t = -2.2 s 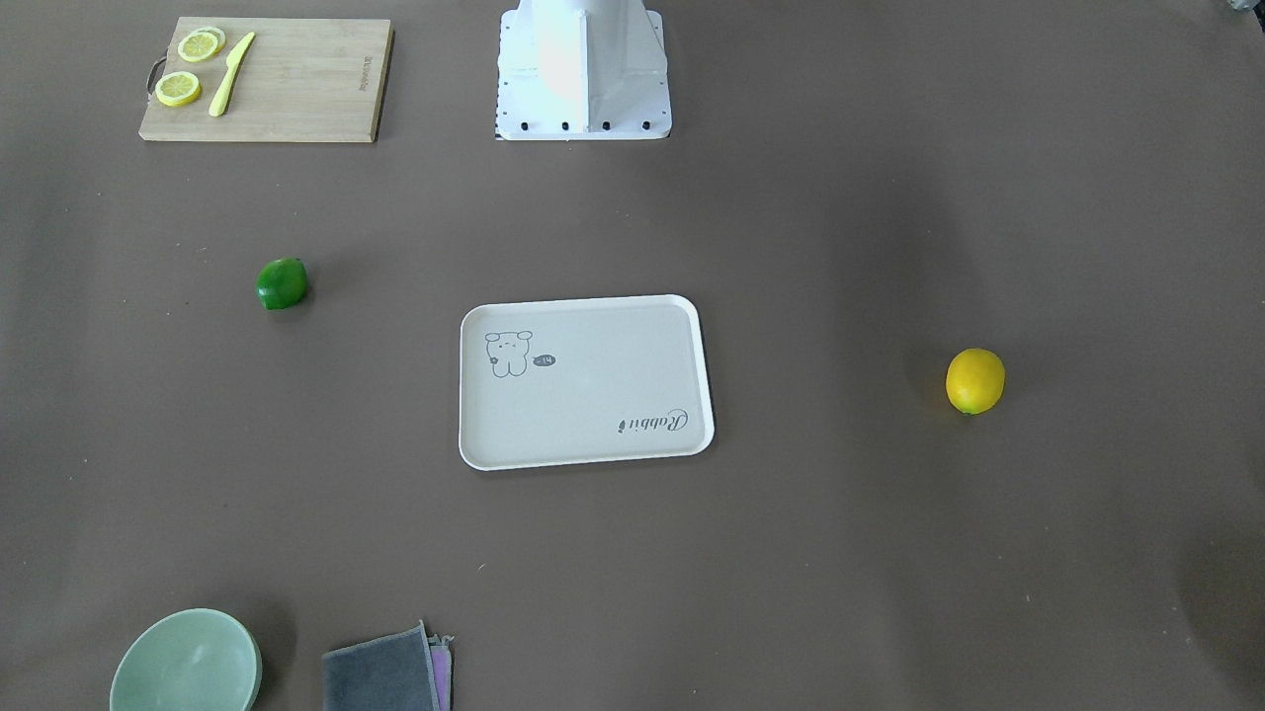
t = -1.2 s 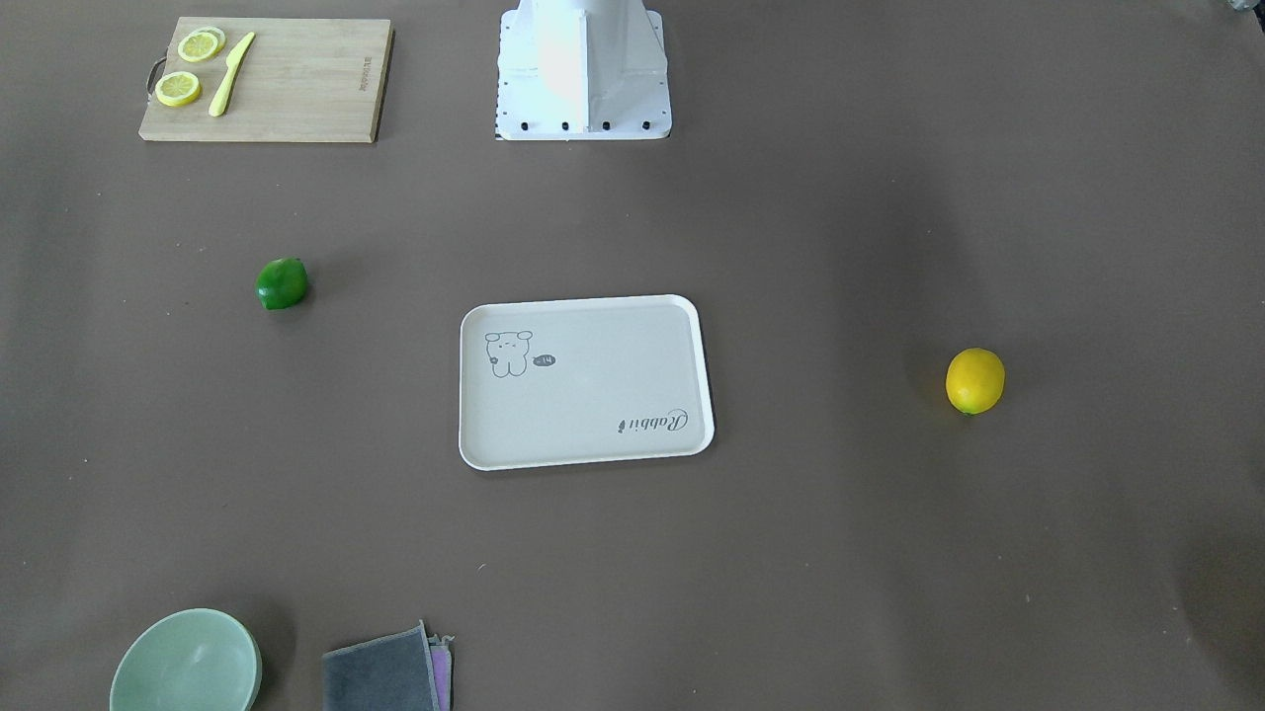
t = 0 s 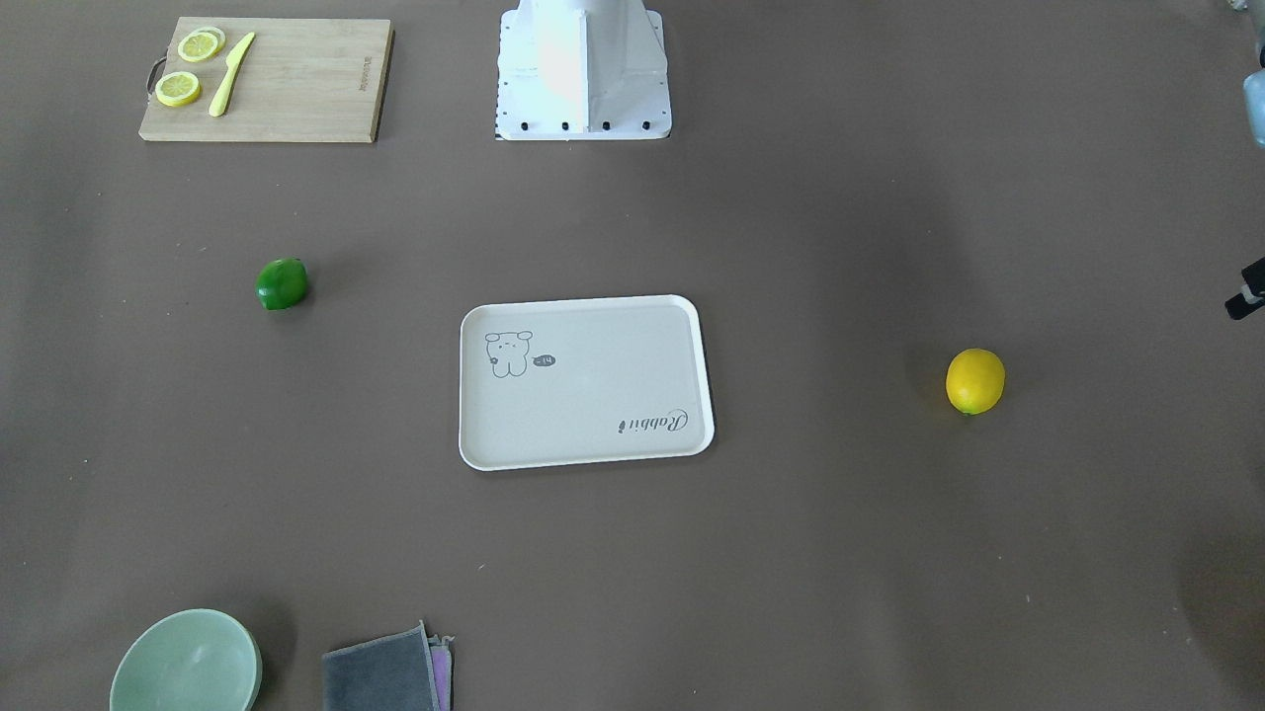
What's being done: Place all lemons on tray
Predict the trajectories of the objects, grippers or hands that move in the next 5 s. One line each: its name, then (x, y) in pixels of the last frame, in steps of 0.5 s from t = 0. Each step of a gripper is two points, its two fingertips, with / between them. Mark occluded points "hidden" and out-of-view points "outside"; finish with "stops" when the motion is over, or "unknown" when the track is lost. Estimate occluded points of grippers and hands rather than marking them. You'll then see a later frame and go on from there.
yellow lemon: (974, 381) (974, 381) (974, 381) (974, 381) (974, 381) (968, 381) (961, 381) (889, 373) (782, 361) (691, 357) (606, 357)
robot's left gripper: outside/(1229, 314) (1165, 345)/(1093, 324) (1065, 367)/(999, 338) (1036, 387)/(974, 357) (1021, 388)/(961, 359) (1012, 392)/(955, 363) (988, 389)/(934, 363) (935, 373)/(894, 358) (808, 354)/(766, 345) (703, 345)/(659, 338) (689, 341)/(629, 340)
robot's right gripper: outside outside (23, 310)/outside stops

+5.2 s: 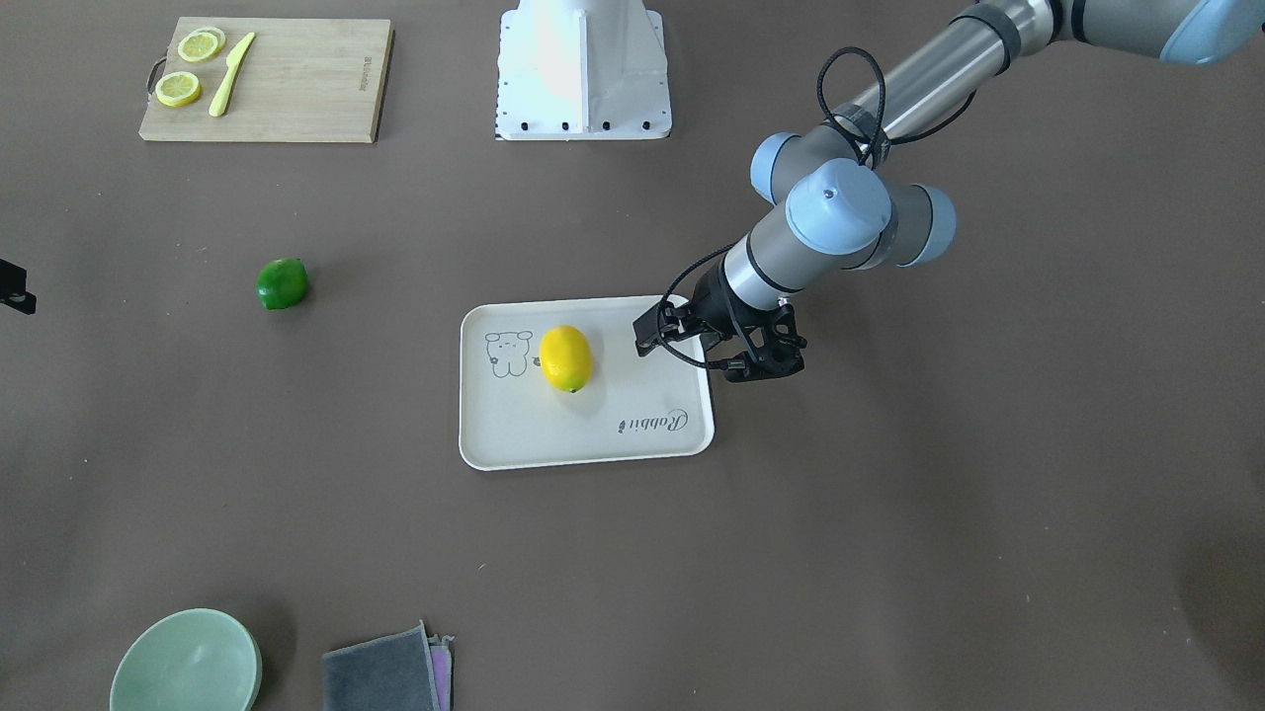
yellow lemon: (565, 357) (535, 364) (505, 370) (491, 374) stops
green lime: (283, 282) (283, 282) (283, 282) (283, 282) (283, 282) (283, 282) (299, 283) (332, 285) (374, 293) (441, 319) (508, 344)
robot's left gripper: (698, 342)/(638, 345) (835, 387)/(776, 388) (1027, 427)/(962, 419) (1112, 441)/(1044, 431) stops
robot's right gripper: (33, 308)/outside (55, 310)/outside (147, 293)/(70, 294) (240, 271)/(171, 258) (300, 274)/(235, 256) (318, 287)/(254, 273) (313, 286)/(274, 278) (333, 283)/(296, 275) (401, 285)/(361, 278) (501, 304)/(459, 299) (578, 341)/(536, 340)

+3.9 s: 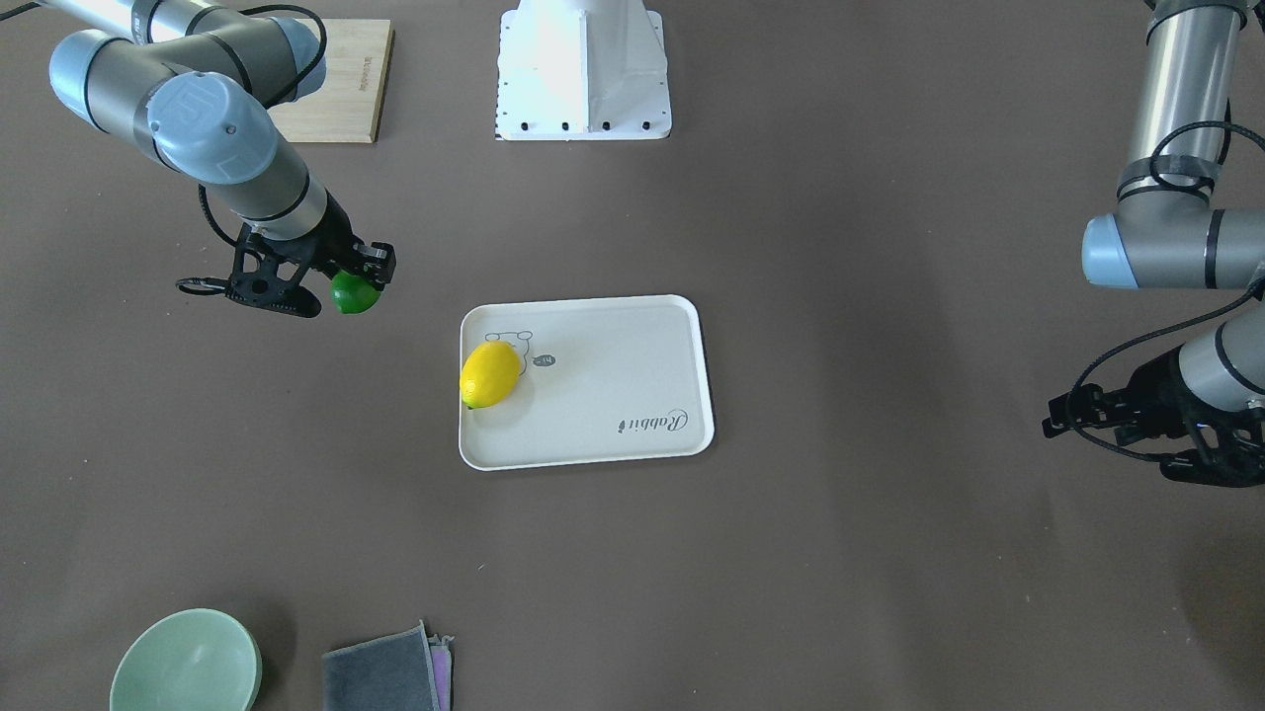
green lime: (356, 286) (423, 312) (490, 337) (557, 362) stops
robot's left gripper: (1115, 440)/(1047, 430) (1115, 439)/(1047, 430) (1115, 439)/(1048, 430) (1115, 439)/(1047, 430) (1131, 442)/(1062, 433) (1237, 434)/(1167, 432) outside outside outside outside outside
robot's right gripper: (382, 285)/(343, 278) (466, 293)/(426, 287) (568, 335)/(527, 333) (592, 346)/(528, 343) (563, 369)/(491, 361) (421, 386)/(345, 379) (149, 319)/(58, 323) outside outside stops

